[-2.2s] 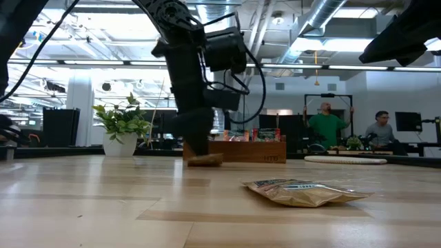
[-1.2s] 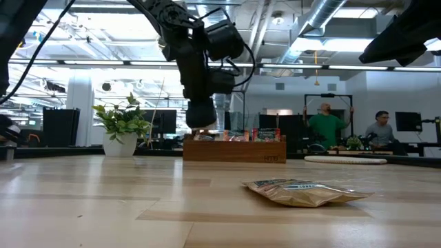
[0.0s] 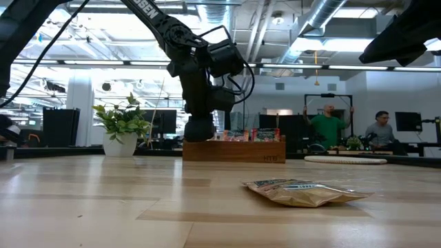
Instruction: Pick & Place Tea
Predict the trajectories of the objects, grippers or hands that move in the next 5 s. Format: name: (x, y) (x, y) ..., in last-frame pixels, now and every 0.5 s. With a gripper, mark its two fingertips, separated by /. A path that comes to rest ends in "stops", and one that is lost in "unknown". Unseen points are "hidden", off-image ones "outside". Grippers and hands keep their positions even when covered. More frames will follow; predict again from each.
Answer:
brown tea packet: (306, 193) (306, 193) (306, 193) (306, 193) (306, 193) (306, 193) (306, 193) (306, 193) (306, 193) (290, 190) (253, 182)
robot's left gripper: (204, 129)/(204, 129) (206, 129)/(206, 130) (204, 119)/(203, 128) (202, 110)/(201, 120) (202, 86)/(202, 83) (234, 115)/(232, 111) (241, 133)/(238, 129) (197, 85)/(195, 83) (151, 89)/(148, 86) (144, 93)/(141, 91) (144, 92)/(141, 90)
robot's right gripper: (365, 54)/(361, 61) (365, 54)/(360, 61) (365, 54)/(361, 61) (365, 54)/(361, 61) (366, 56)/(361, 62) (366, 54)/(361, 61) (363, 54)/(359, 61) (322, 98)/(315, 103) (304, 151)/(297, 152) (331, 167)/(320, 170) (266, 187)/(264, 187)

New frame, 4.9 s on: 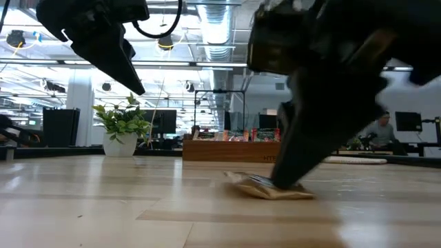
brown tea packet: (269, 186) (215, 173) (204, 170) (204, 170) (204, 170) (204, 170) (206, 169) (208, 167) (209, 166) (184, 166) (181, 153)
robot's left gripper: (144, 92)/(141, 90) (145, 91)/(141, 90) (153, 92)/(151, 89) (194, 115)/(195, 113) (188, 144)/(189, 145) (190, 144)/(190, 145) (182, 159)/(182, 163) (180, 172)/(181, 179) (168, 179)/(168, 181) (163, 175)/(163, 175) (163, 145)/(163, 145)
robot's right gripper: (284, 195)/(280, 195) (210, 157)/(211, 157) (236, 119)/(233, 120) (324, 39)/(314, 45) (341, 20)/(332, 26) (335, 23)/(327, 29) (333, 15)/(324, 22) (330, 9)/(322, 18) stops

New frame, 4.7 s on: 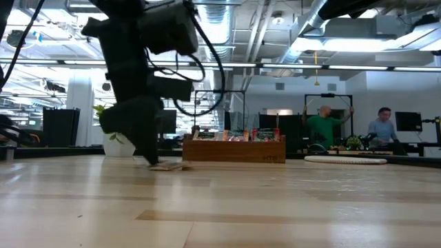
brown tea packet: (170, 166) (188, 145) (200, 126) (208, 113) (206, 121) (203, 132) (203, 140) stops
robot's left gripper: (157, 164)/(157, 164) (169, 130)/(169, 130) (192, 91)/(192, 91) (199, 96)/(199, 96) (196, 106)/(196, 106) (194, 117)/(194, 117) (195, 126)/(195, 126) (195, 125)/(195, 127) (195, 116)/(193, 122) (215, 109)/(215, 114) (211, 130)/(211, 134)
robot's right gripper: (329, 9)/(321, 17) (328, 8)/(320, 16) (329, 9)/(321, 17) (330, 9)/(323, 14) outside outside outside outside outside outside outside

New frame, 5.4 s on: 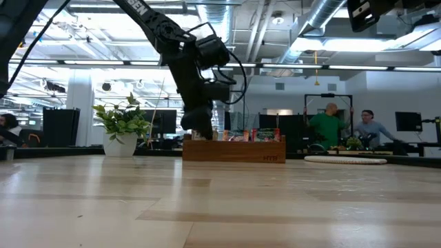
brown tea packet: (205, 142) (204, 143) (204, 142) (204, 142) (204, 142) (202, 143) (199, 144) (199, 143) (199, 143) (199, 143) (196, 144)
wooden tea box: (234, 150) (234, 150) (234, 150) (234, 150) (234, 150) (231, 150) (228, 150) (228, 150) (228, 150) stops
robot's left gripper: (211, 134)/(210, 138) (210, 136)/(210, 140) (208, 123)/(208, 127) (205, 112)/(206, 115) (206, 119)/(207, 122) (198, 131)/(198, 134) (195, 130)/(197, 134) (191, 120)/(193, 124) (199, 115)/(201, 118) (198, 121)/(200, 123) (188, 130)/(191, 133)

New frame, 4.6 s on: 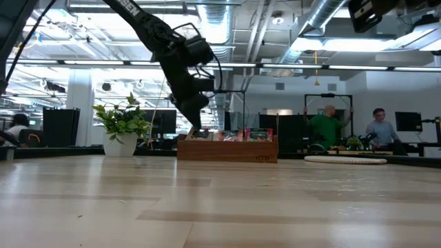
robot's left gripper: (196, 125)/(199, 127) (188, 131)/(190, 133) (188, 121)/(191, 124) (180, 90)/(183, 90) (139, 44)/(137, 37) (113, 52)/(106, 43) (116, 58)/(111, 51) (117, 73)/(112, 67) (116, 60)/(111, 54) (103, 62)/(95, 56) (104, 56)/(97, 50)
robot's right gripper: outside outside outside outside outside outside/(384, 2) outside (394, 36)/(382, 44) (401, 29)/(387, 38) (394, 31)/(381, 39) (392, 34)/(379, 42)

